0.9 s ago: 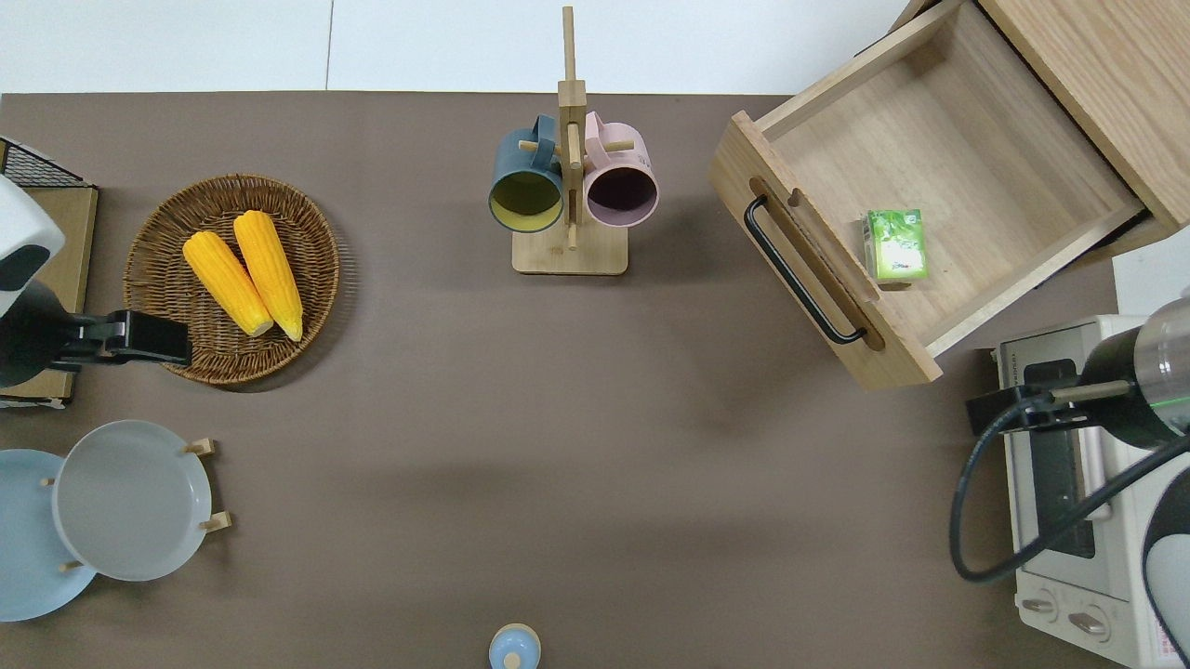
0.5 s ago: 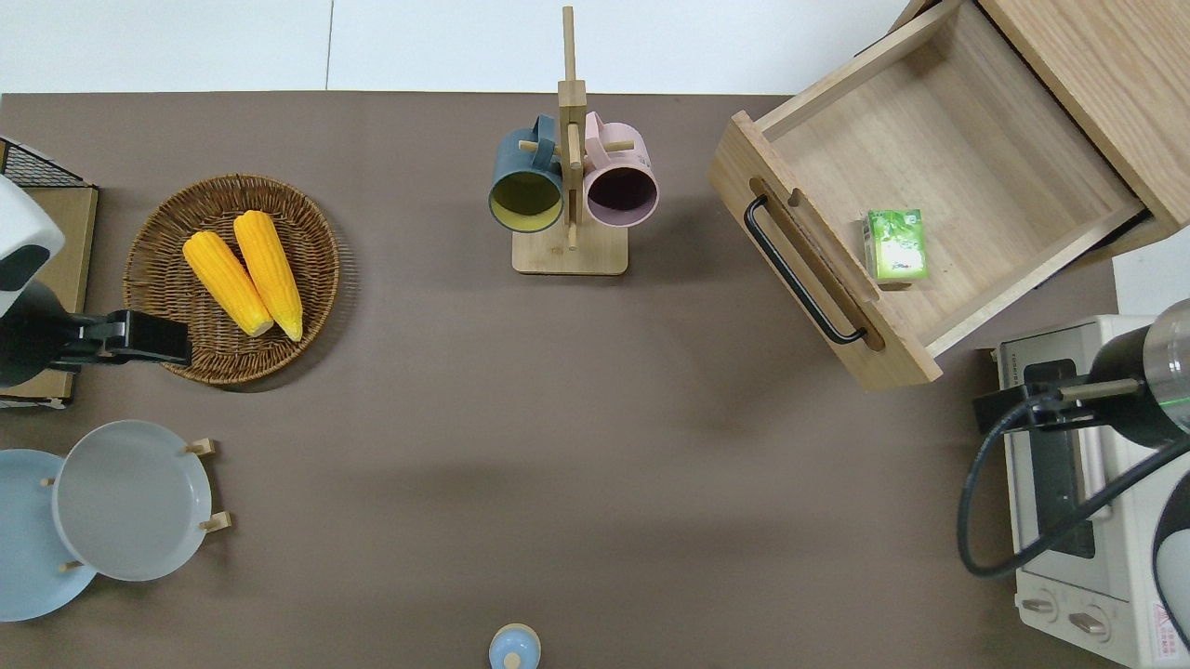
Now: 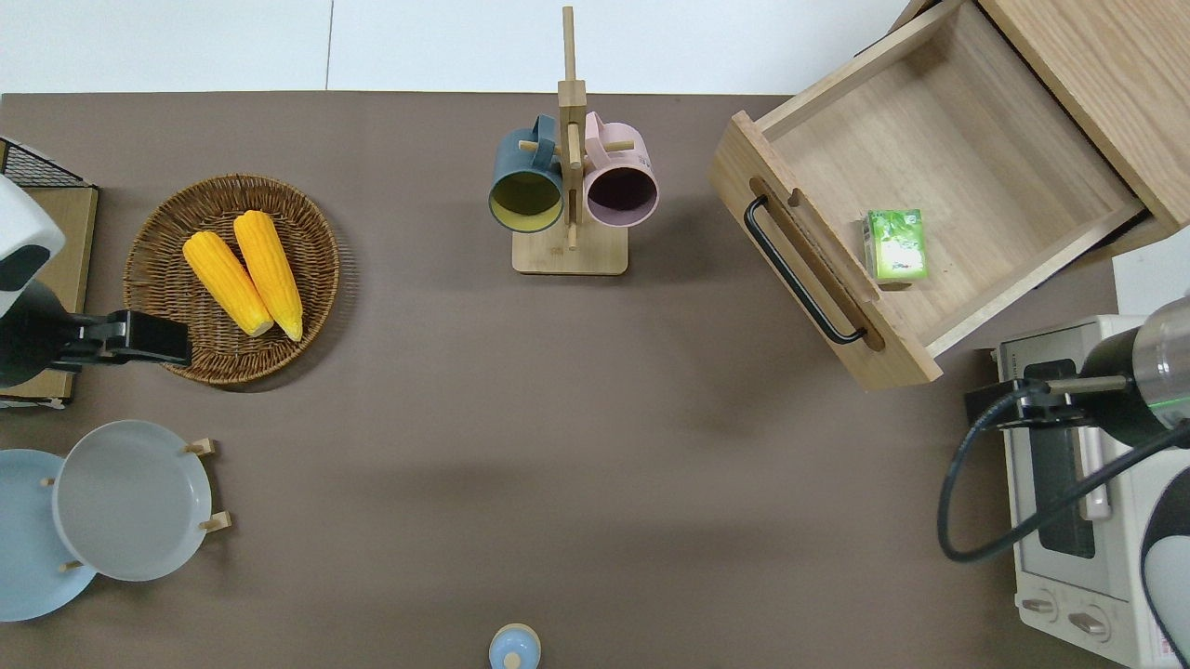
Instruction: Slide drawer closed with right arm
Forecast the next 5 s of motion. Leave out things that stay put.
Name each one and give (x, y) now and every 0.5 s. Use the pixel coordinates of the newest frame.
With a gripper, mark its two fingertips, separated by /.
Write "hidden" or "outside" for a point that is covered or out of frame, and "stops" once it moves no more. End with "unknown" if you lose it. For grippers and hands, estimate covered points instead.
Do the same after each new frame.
wooden drawer with black handle: (930, 190) (930, 190) (930, 190) (930, 190) (930, 190) (930, 190) (930, 190) (938, 183) (959, 169) (995, 146) (1031, 123)
small green carton: (896, 245) (896, 245) (896, 245) (896, 245) (896, 245) (896, 245) (896, 245) (904, 239) (926, 224) (962, 200) (999, 175)
right gripper: (965, 398)/(969, 418) (969, 403)/(970, 423) (946, 406)/(948, 427) (887, 403)/(891, 423) (811, 395)/(820, 415) (796, 385)/(807, 403) (830, 357)/(842, 374) (858, 334)/(871, 351) (891, 311)/(904, 328) (935, 284)/(947, 301) (979, 258)/(991, 274)

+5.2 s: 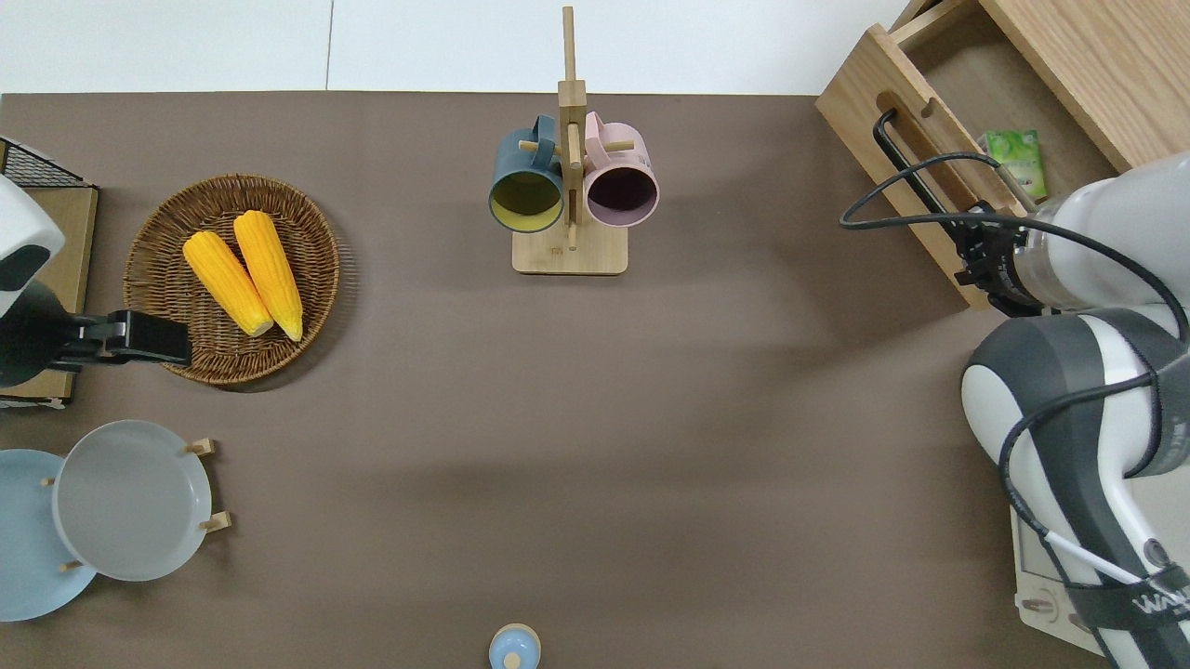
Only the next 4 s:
wooden drawer with black handle: (1045, 113) (1059, 104) (1101, 76) (1109, 71) stops
small green carton: (1013, 165) (1027, 156) (1067, 128) hidden hidden hidden hidden hidden hidden
right gripper: (997, 247)/(1008, 264) (1022, 236)/(1034, 253) (1077, 204)/(1088, 221) (1089, 199)/(1100, 216) (1098, 197)/(1109, 213) (1086, 215)/(1095, 233) (1040, 257)/(1045, 276) (995, 285)/(997, 305) (978, 299)/(980, 318)

